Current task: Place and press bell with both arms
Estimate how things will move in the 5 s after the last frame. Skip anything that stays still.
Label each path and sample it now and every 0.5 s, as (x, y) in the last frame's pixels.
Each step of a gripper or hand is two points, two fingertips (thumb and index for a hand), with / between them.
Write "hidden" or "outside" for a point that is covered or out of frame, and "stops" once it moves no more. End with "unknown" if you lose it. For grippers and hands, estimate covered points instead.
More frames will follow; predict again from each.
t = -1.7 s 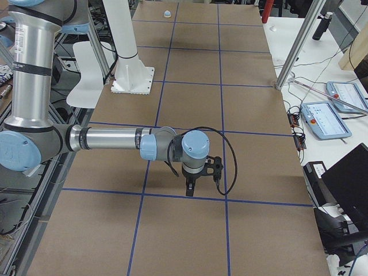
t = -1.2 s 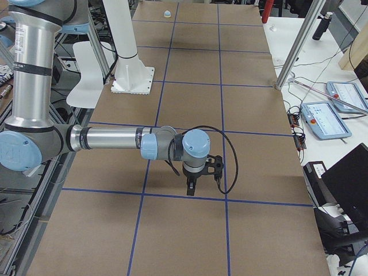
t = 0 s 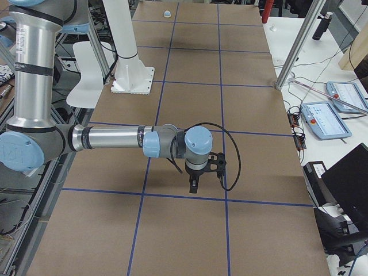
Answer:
human hand: outside outside outside outside outside (352, 13)/(355, 18) (350, 14)/(353, 19) (347, 15)/(350, 20) stops
robot's left gripper: outside outside outside outside outside outside/(181, 1) (169, 9)/(179, 10) (167, 15)/(176, 15) (165, 15)/(174, 14) stops
robot's right gripper: (195, 169)/(194, 189) (199, 165)/(199, 184) (199, 165)/(198, 185) (197, 166)/(197, 186) (195, 167)/(194, 187) (195, 166)/(194, 186) (196, 164)/(196, 183) (197, 162)/(197, 182) (197, 160)/(197, 180) stops

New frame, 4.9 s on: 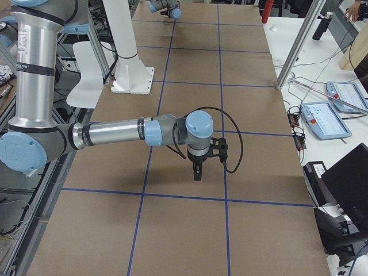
small blue and white bell: hidden hidden hidden hidden hidden hidden hidden hidden (231, 12) (231, 23) (228, 41)
human hand: (344, 16)/(348, 21) (345, 14)/(348, 18) (345, 13)/(349, 16) (346, 11)/(350, 14) (351, 10)/(355, 13) (357, 9)/(360, 13) outside outside outside outside outside
robot's left gripper: (163, 14)/(171, 14) (163, 15)/(171, 15) (162, 16)/(170, 15) (162, 14)/(168, 14) (160, 5)/(166, 6) (162, 1)/(168, 4) (179, 2)/(185, 6) outside/(204, 2) (218, 3)/(224, 8) (228, 26)/(232, 30) (228, 42)/(229, 46)
robot's right gripper: (197, 158)/(197, 177) (197, 157)/(197, 177) (197, 157)/(198, 176) (197, 156)/(198, 176) (197, 156)/(198, 176) (198, 156)/(199, 175) (199, 156)/(199, 175) (199, 154)/(198, 174) (201, 152)/(200, 171) stops

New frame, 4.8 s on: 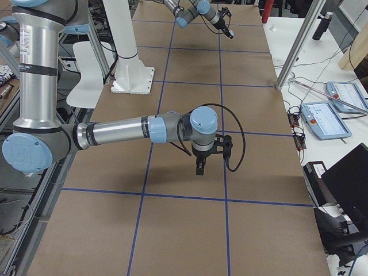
small blue and white bell: (231, 34) (225, 50) (220, 66) (218, 75) (217, 81) (215, 82) (214, 83) (212, 85) (211, 86) (211, 86) hidden
robot's left gripper: (229, 36)/(232, 40) (224, 52)/(224, 55) (220, 69)/(219, 73) (220, 76)/(218, 81) (219, 81)/(217, 86) (218, 83)/(215, 88) (217, 83)/(214, 88) (216, 84)/(213, 89) (216, 82)/(211, 89) (224, 76)/(220, 83) (239, 62)/(236, 69)
robot's right gripper: (202, 152)/(200, 171) (202, 152)/(200, 172) (202, 153)/(200, 172) (201, 153)/(199, 172) (201, 154)/(199, 173) (200, 155)/(198, 174) (200, 155)/(197, 175) (200, 156)/(197, 175) (200, 155)/(198, 174) (206, 148)/(205, 167) (218, 133)/(218, 151)

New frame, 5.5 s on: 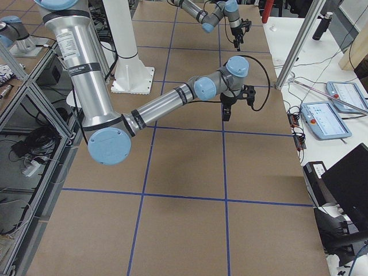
robot's left gripper: (242, 45)/(238, 52) (238, 30)/(234, 37) (236, 23)/(231, 29) (234, 21)/(229, 28) (233, 21)/(229, 27) (233, 21)/(229, 27) (233, 21)/(229, 27) (233, 21)/(228, 27) (233, 21)/(228, 27) (233, 13)/(228, 20) outside/(225, 4)
robot's right gripper: (224, 105)/(224, 120) (220, 91)/(220, 103) (216, 83)/(215, 90) (212, 81)/(212, 81) (210, 81)/(210, 81) (211, 80)/(211, 80) (211, 82)/(211, 82) (210, 84)/(210, 84) (215, 77)/(215, 79) (215, 82)/(215, 91) (211, 102)/(213, 115)

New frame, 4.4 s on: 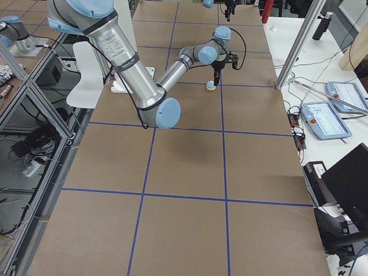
robot's left gripper: (233, 17)/(228, 23) (232, 1)/(227, 8) outside outside outside/(207, 0) outside/(207, 1) outside/(207, 1) outside/(204, 1) stops
robot's right gripper: (215, 78)/(215, 86) (211, 95)/(214, 107) (208, 127)/(213, 142) (200, 158)/(203, 176) (195, 167)/(196, 187) (195, 168)/(196, 188) (196, 167)/(198, 187) stops

